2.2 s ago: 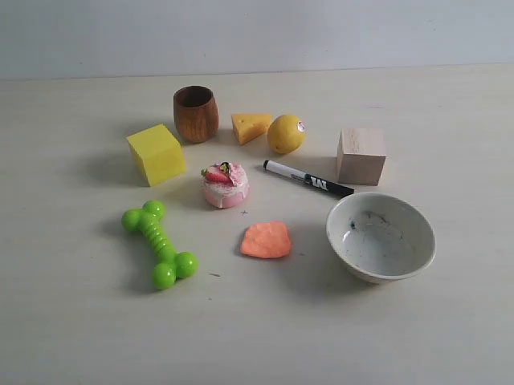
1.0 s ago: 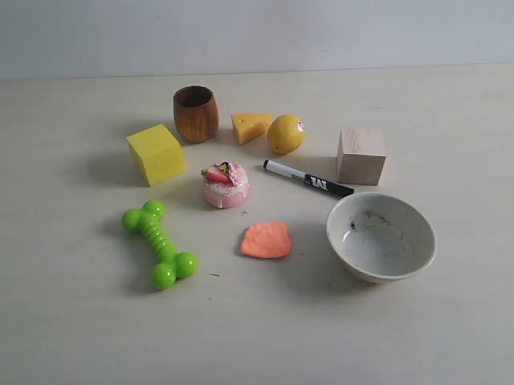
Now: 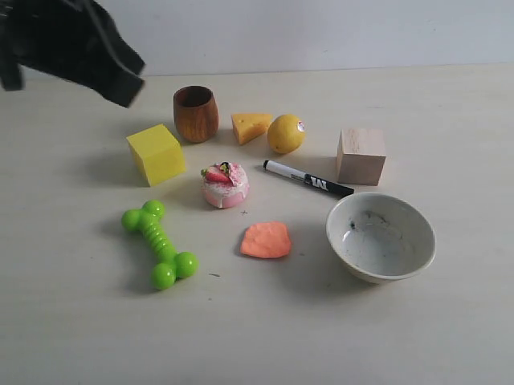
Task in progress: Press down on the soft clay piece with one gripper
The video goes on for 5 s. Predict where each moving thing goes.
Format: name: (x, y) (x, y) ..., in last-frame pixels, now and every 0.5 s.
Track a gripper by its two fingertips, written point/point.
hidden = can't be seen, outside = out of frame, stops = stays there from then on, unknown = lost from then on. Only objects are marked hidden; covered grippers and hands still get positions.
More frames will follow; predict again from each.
robot's left gripper: (170, 100)/(171, 100) (275, 165)/(276, 166) (281, 201)/(281, 201) (286, 216)/(286, 216) (287, 234)/(287, 235) (286, 234)/(287, 234) (283, 231)/(284, 232) (279, 236)/(280, 236) (281, 240)/(282, 240) (279, 252)/(279, 252) (280, 259)/(280, 260)

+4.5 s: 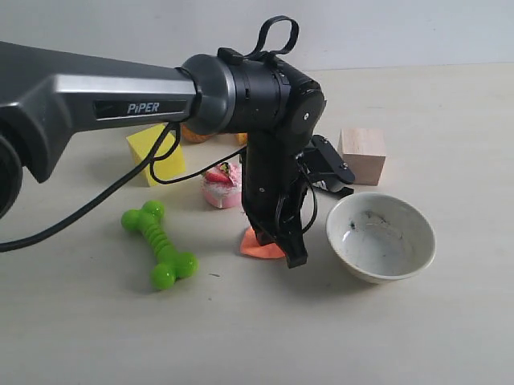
robot's left gripper: (279, 252)/(279, 252) (280, 259)/(280, 260) (280, 260)/(280, 260) (278, 258)/(278, 258) (275, 252)/(282, 265) (274, 250)/(284, 269) (273, 249)/(289, 278) (275, 249)/(286, 270) (278, 250)/(284, 260) (276, 240)/(288, 263) (287, 227)/(290, 231)

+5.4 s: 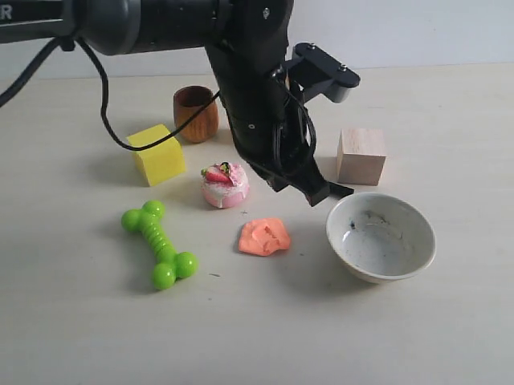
robot's left gripper: (296, 201)/(297, 202) (271, 149)/(271, 150) (260, 106)/(260, 107) outside outside outside outside outside outside stops

